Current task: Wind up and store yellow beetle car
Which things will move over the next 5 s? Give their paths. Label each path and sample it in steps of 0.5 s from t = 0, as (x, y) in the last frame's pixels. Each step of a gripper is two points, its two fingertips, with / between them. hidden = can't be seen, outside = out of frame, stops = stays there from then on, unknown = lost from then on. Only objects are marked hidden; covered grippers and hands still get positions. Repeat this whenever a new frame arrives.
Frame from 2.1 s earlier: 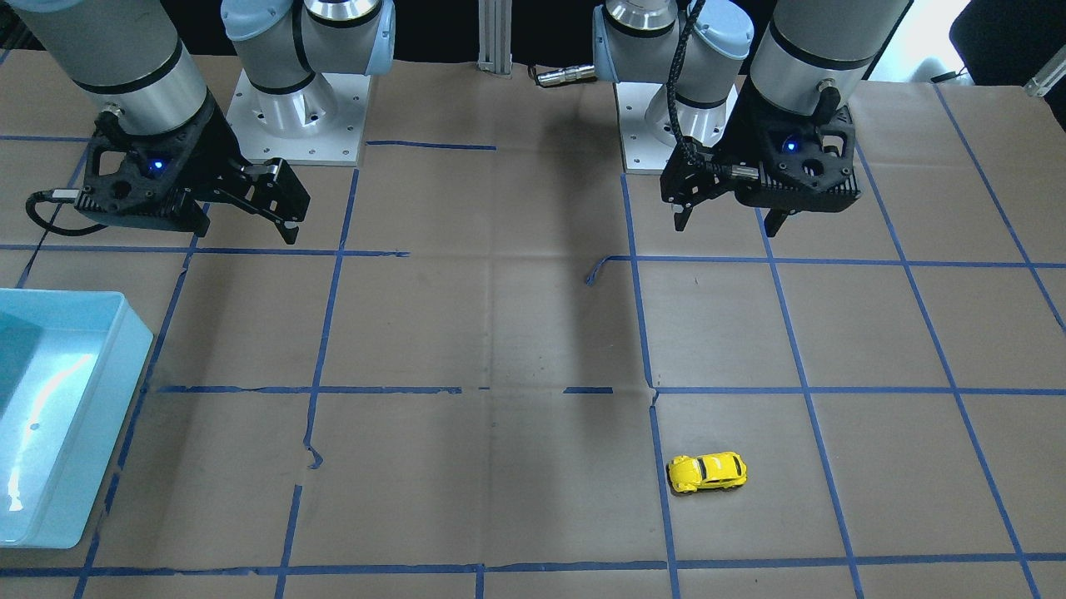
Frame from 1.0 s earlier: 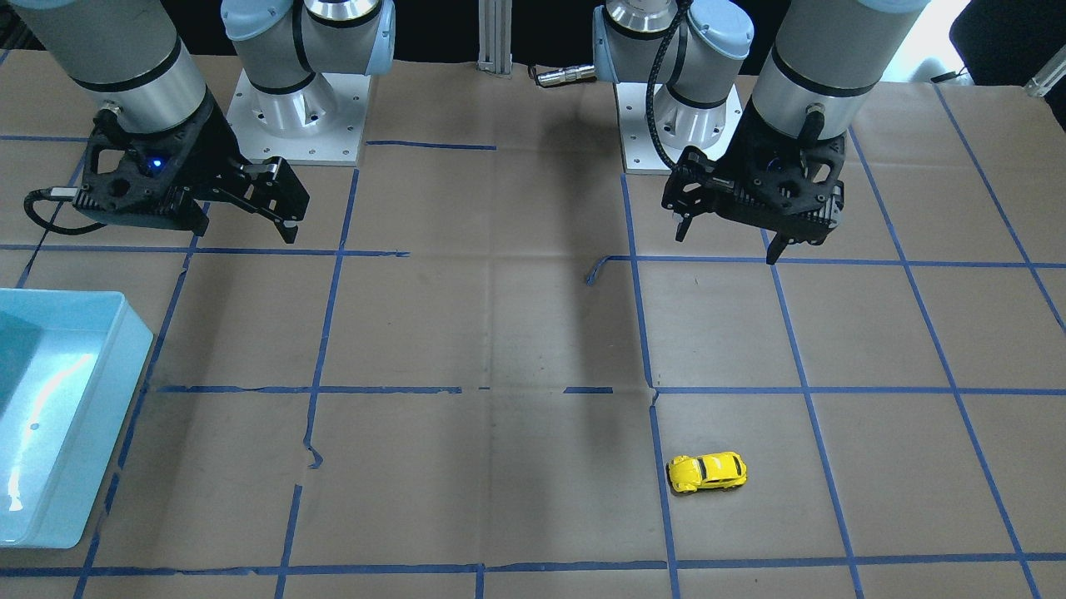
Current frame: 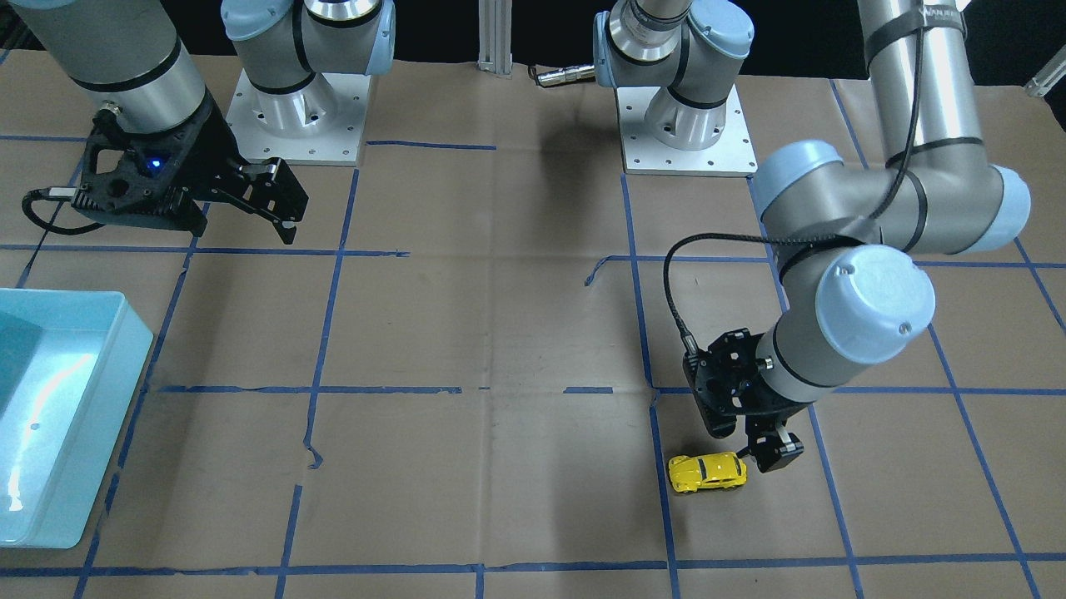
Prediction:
yellow beetle toy car: (706, 473) (706, 473) (706, 473) (706, 473) (703, 475) (699, 478) (696, 482) (699, 483) (706, 485) (716, 486) (725, 488)
robot's left gripper: (741, 448)/(713, 382) (738, 490)/(723, 424) (723, 502)/(712, 444) (716, 484)/(710, 455) (706, 483)/(703, 454) (695, 487)/(693, 458) (698, 495)/(696, 466) (708, 497)/(705, 468) (712, 496)/(710, 467) (731, 500)/(727, 471) (739, 500)/(735, 472)

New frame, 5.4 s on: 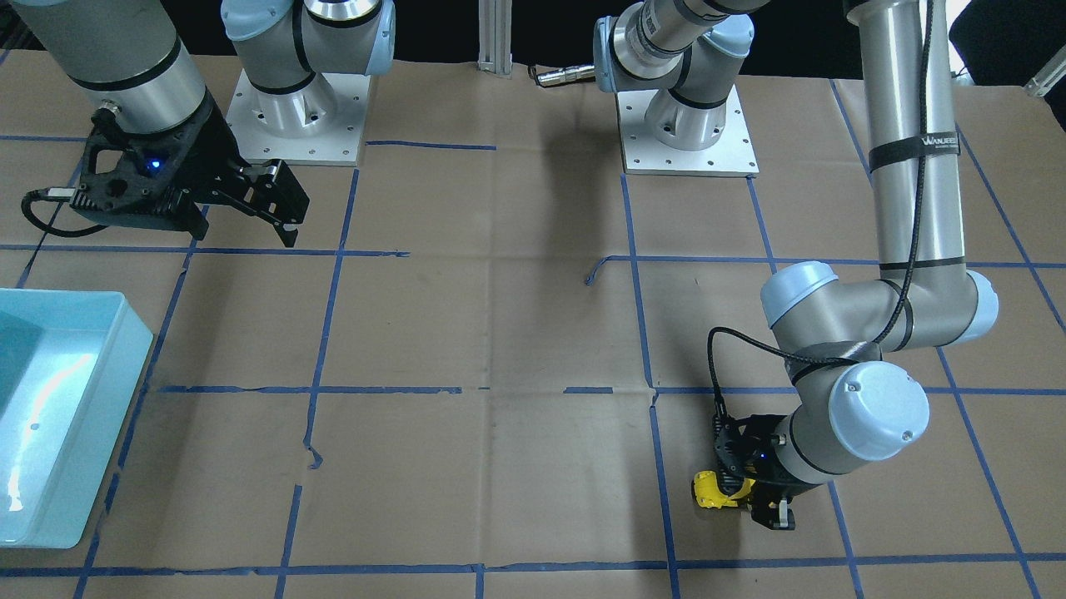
yellow beetle toy car: (733, 489) (742, 489) (747, 489) (756, 488) (767, 487) (778, 486) (788, 486) (795, 486) (728, 486) (611, 487) (503, 492)
robot's left gripper: (743, 501)/(739, 472) (753, 501)/(749, 472) (755, 501)/(751, 472) (766, 500)/(761, 472) (778, 499)/(773, 471) (787, 498)/(781, 470) (804, 497)/(799, 469) (808, 497)/(802, 469) (811, 488)/(793, 428) (758, 387)/(699, 332) (731, 267)/(650, 242)

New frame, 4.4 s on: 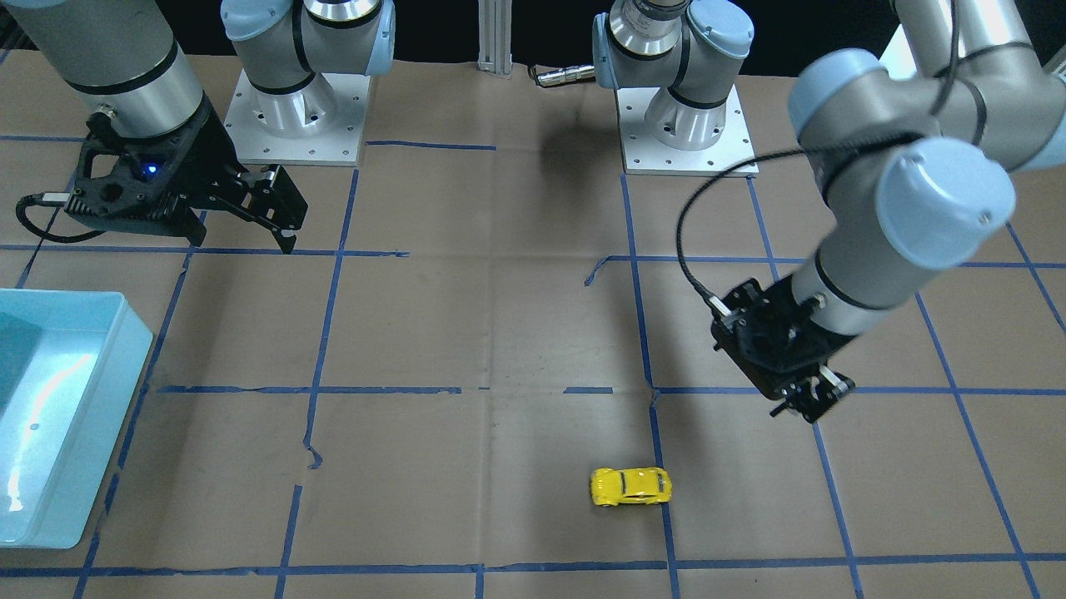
yellow beetle toy car: (631, 486) (524, 491) (416, 496) (356, 499) stops
robot's left gripper: (773, 411)/(723, 351) (726, 284)/(647, 255) (752, 243)/(667, 228) (757, 240)/(672, 231) (756, 242)/(671, 234) (758, 239)/(672, 230) (757, 236)/(672, 228) (755, 249)/(671, 240) stops
robot's right gripper: (288, 245)/(206, 238) (289, 246)/(208, 240) (290, 246)/(209, 240) (298, 236)/(214, 247) (303, 221)/(237, 273) (295, 258)/(248, 323) (300, 336)/(266, 407) (332, 408)/(316, 480) (341, 444)/(335, 513) (348, 451)/(343, 519) (360, 466)/(354, 534)

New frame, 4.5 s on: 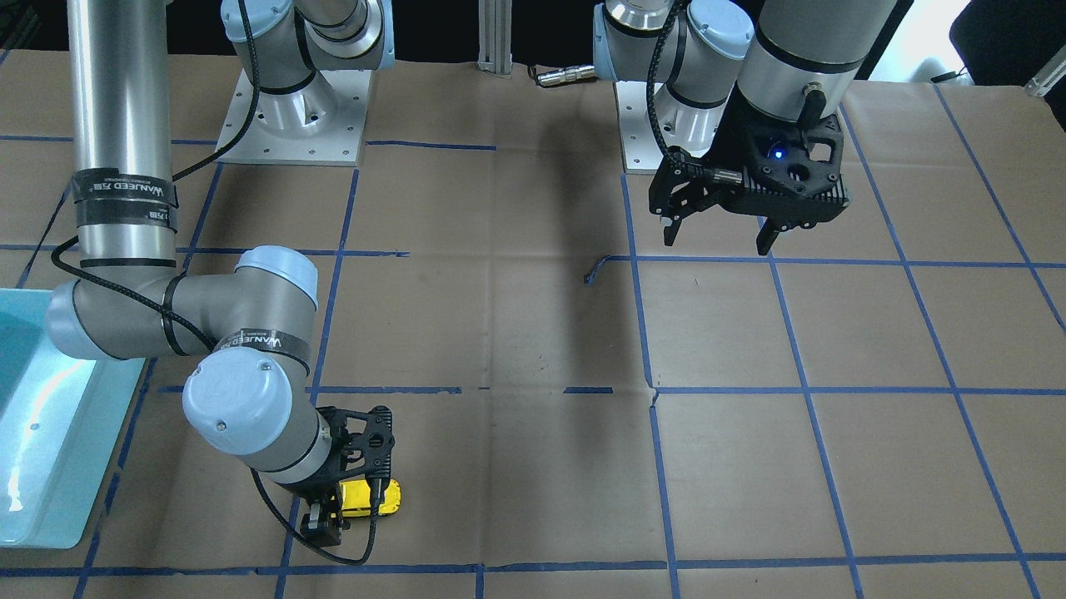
yellow beetle toy car: (356, 499) (355, 498) (353, 498) (301, 477) (209, 442) (104, 401) (29, 372) (19, 368) (13, 383) (22, 392) (35, 398)
robot's right gripper: (348, 453)/(343, 521) (362, 466)/(356, 533) (367, 476)/(363, 510) (328, 456)/(319, 492) (219, 409)/(202, 445) (109, 362)/(91, 398) (24, 359)/(7, 392) (28, 355)/(4, 384) (37, 369)/(2, 385) (45, 390)/(12, 391) (41, 402)/(4, 399)

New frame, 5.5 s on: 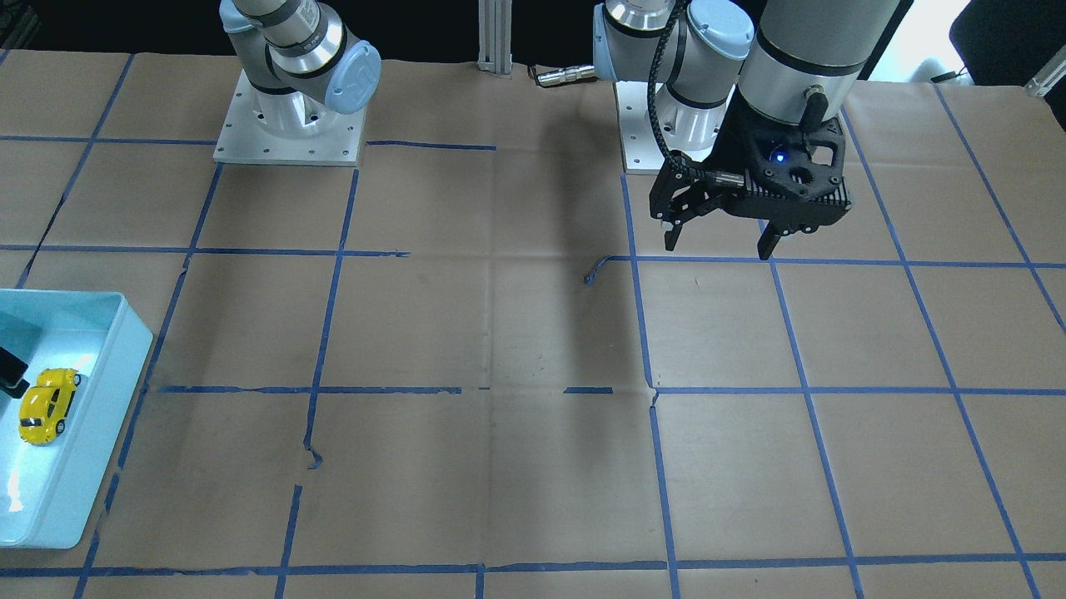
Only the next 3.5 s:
robot's right gripper: (22, 393)/outside (62, 347)/outside (144, 269)/(54, 262) (222, 199)/(128, 200) (273, 182)/(185, 187) stops

